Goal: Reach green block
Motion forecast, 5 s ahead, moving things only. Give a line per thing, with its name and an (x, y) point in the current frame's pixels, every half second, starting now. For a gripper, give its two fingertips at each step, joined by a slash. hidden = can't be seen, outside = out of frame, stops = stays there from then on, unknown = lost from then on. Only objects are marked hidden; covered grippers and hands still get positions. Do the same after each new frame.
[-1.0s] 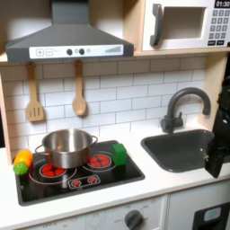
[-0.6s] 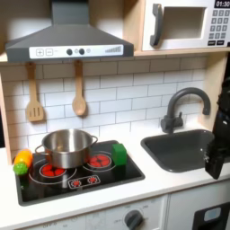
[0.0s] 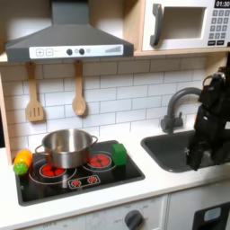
gripper: (193, 167)/(213, 162) (171, 157)/(190, 153) (155, 150)/(173, 146) (141, 144)/(159, 140) (129, 141)/(146, 137) (118, 139)/(136, 136) (114, 141)/(131, 137) (111, 143)/(128, 140) (111, 145)/(128, 141) (111, 149)/(128, 145) (109, 153)/(126, 150)

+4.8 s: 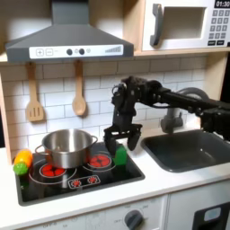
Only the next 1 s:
gripper: (110, 151)/(127, 148) (107, 155)/(124, 151) (106, 158)/(123, 155)

